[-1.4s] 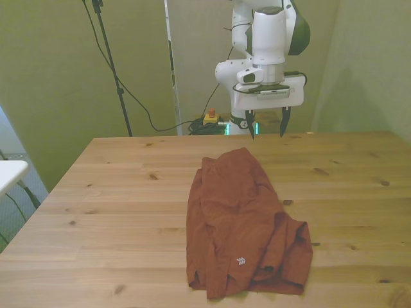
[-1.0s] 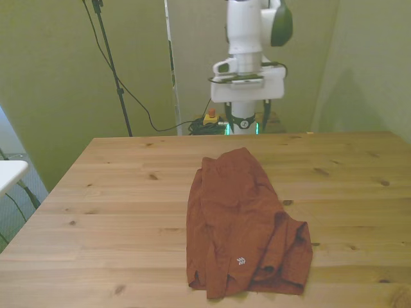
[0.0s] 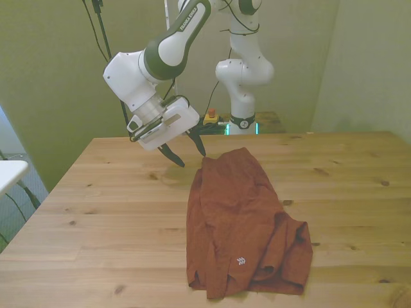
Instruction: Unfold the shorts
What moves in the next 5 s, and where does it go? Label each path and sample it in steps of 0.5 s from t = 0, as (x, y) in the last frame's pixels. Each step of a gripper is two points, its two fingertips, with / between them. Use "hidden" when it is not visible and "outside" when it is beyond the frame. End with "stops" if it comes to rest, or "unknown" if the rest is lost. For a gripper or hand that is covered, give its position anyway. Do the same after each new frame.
rust-orange shorts: (243, 228) (243, 228) (243, 228) (243, 228) (243, 228) (243, 228) (244, 227) (245, 225) (249, 222) (254, 221) (254, 221)
gripper: (182, 163)/(202, 154) (193, 164)/(212, 152) (202, 168)/(221, 154) (205, 167)/(221, 155) (209, 165)/(218, 158) (213, 162)/(215, 161) (239, 156)/(239, 156) (270, 155)/(270, 155) (294, 148)/(294, 148) (300, 148)/(306, 144) (252, 165)/(273, 157)

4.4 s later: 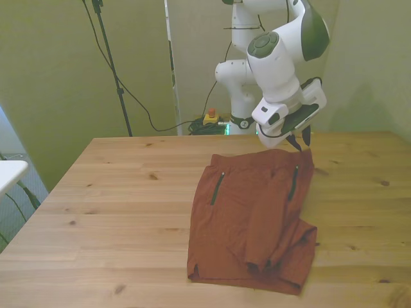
rust-orange shorts: (254, 221) (254, 221) (254, 222) (254, 222) (254, 222) (254, 222) (254, 222) (261, 225) (277, 230) (282, 232) (283, 232)
gripper: (301, 147)/(305, 145) (275, 156)/(291, 148) (219, 218)/(253, 213) (232, 250)/(265, 246) (242, 257)/(269, 254) (252, 256)/(267, 254) (263, 255)/(263, 255) (326, 250)/(326, 250) (388, 260)/(388, 260) outside (384, 254)/(403, 247)

